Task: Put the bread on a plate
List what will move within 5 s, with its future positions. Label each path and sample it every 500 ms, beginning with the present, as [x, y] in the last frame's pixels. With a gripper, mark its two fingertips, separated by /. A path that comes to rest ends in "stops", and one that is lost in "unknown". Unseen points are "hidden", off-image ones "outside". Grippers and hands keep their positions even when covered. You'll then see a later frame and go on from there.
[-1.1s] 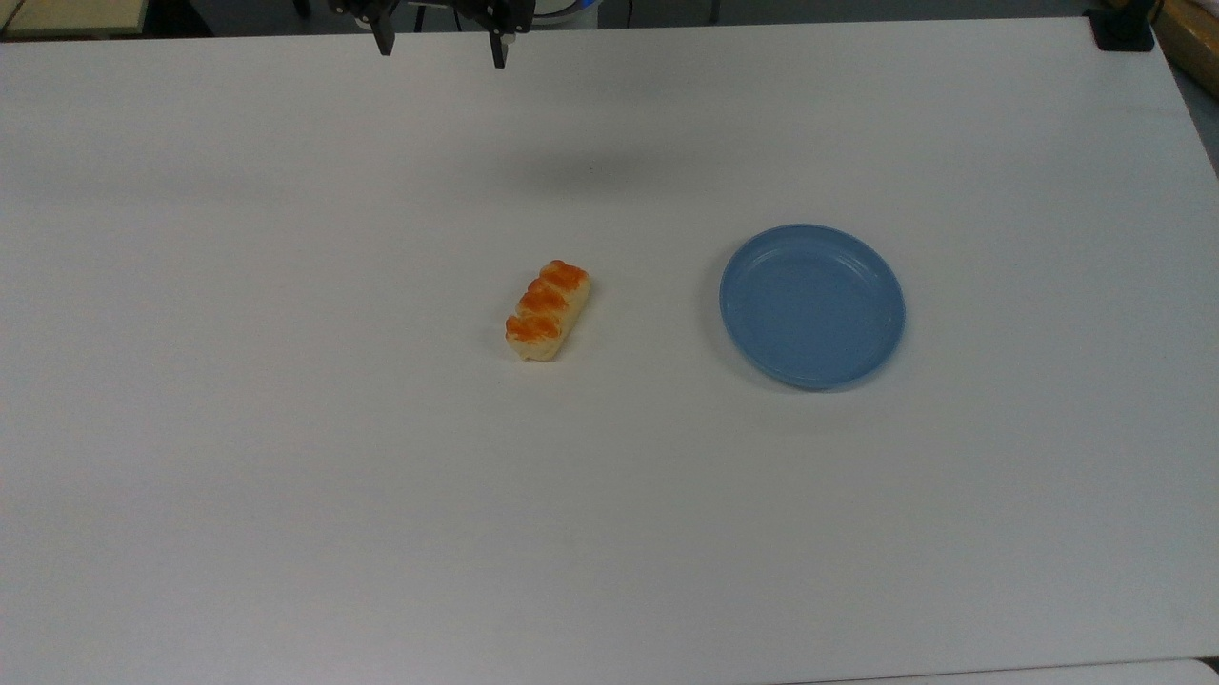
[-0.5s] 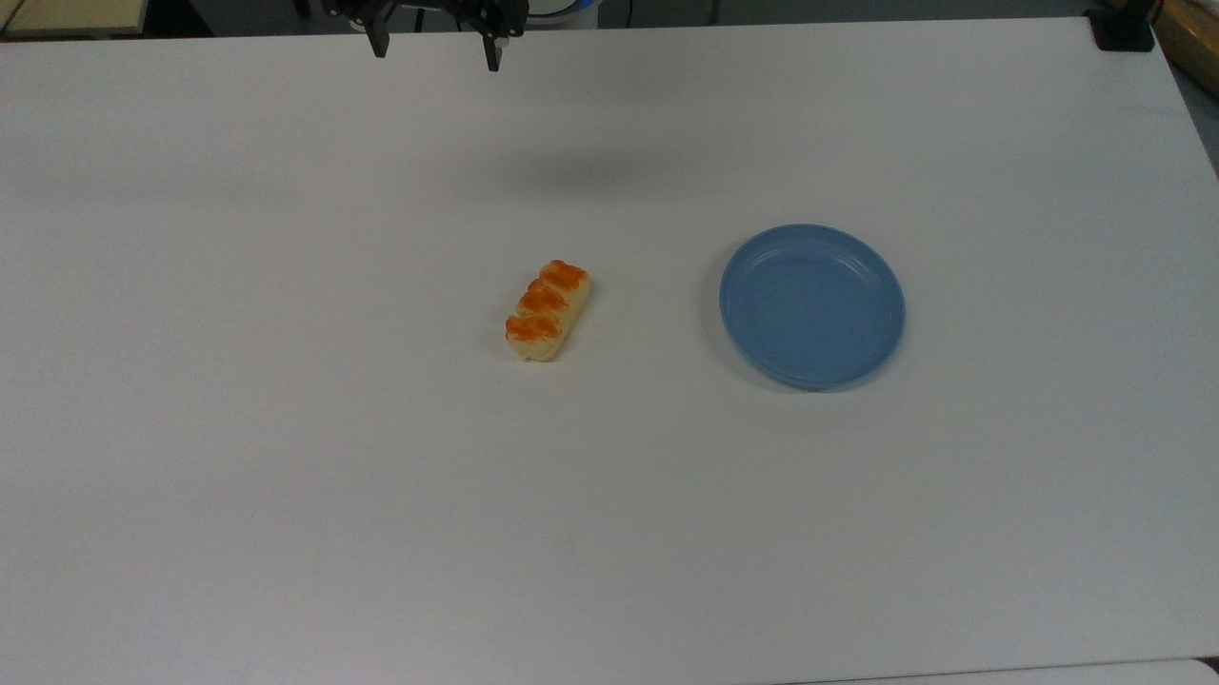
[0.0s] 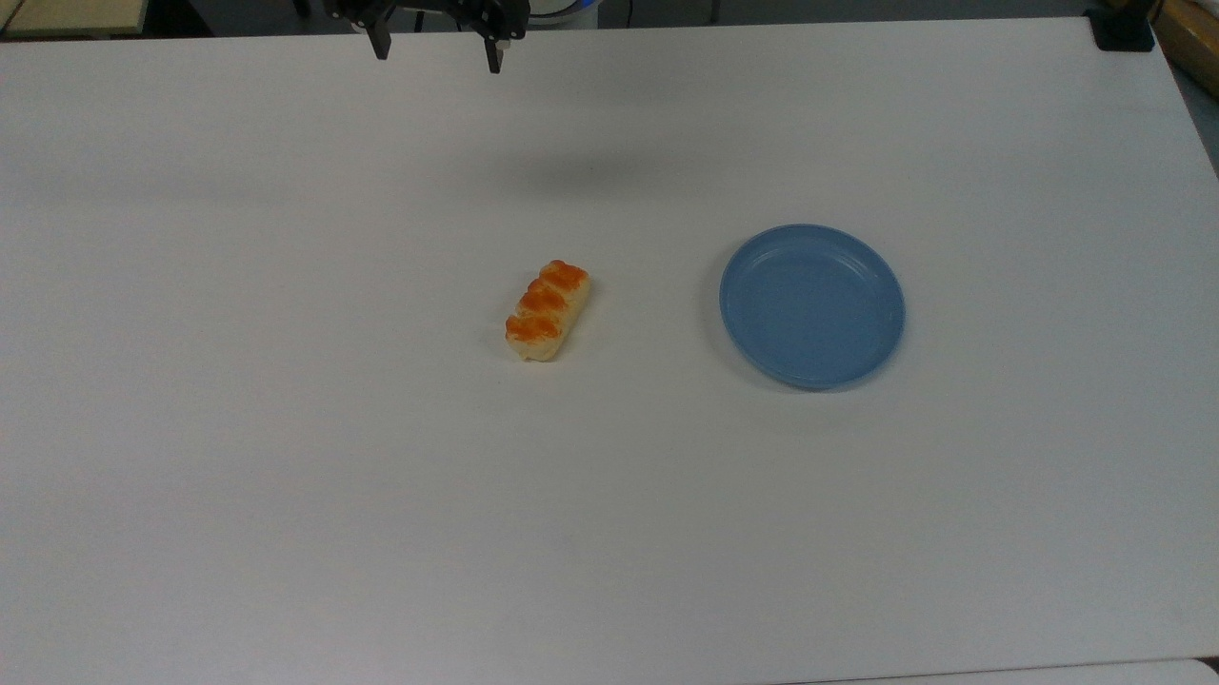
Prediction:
golden bread roll: [549, 310] [549, 310] [549, 310] [549, 310] [549, 310] [549, 310] [549, 311] [551, 316] [599, 313] [695, 298] [800, 267]
gripper: [394, 60]/[493, 72] [406, 69]/[504, 80] [432, 106]/[525, 117] [444, 170]/[529, 195] [471, 209]/[551, 240] [525, 263]/[598, 295] [530, 304]/[596, 337] [540, 322]/[569, 338] [577, 328]/[599, 341] [687, 308]/[711, 323] [789, 271]/[823, 294]

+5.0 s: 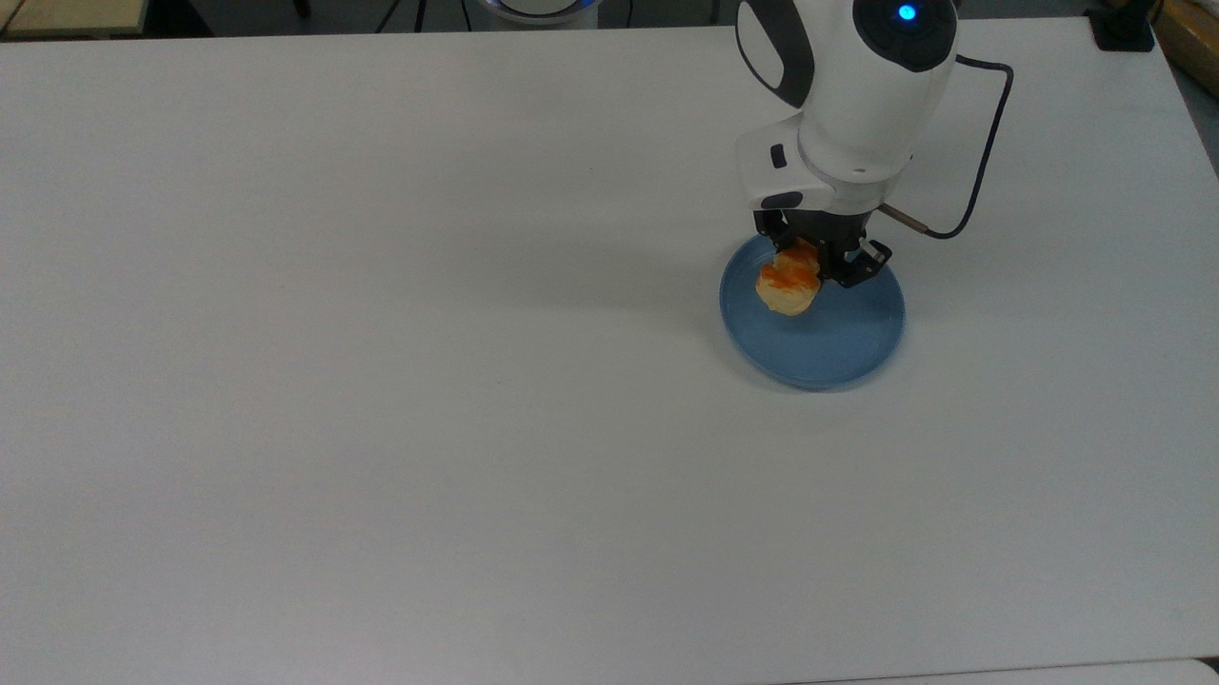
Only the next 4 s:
golden bread roll: [800, 266] [821, 308] stops
gripper: [789, 271]/[823, 294] [782, 254]/[849, 302] [761, 252]/[839, 289] [618, 201]/[708, 222] [438, 171]/[532, 190] [406, 134]/[503, 148] [399, 122]/[496, 132] [411, 84]/[508, 93] [409, 66]/[507, 73]

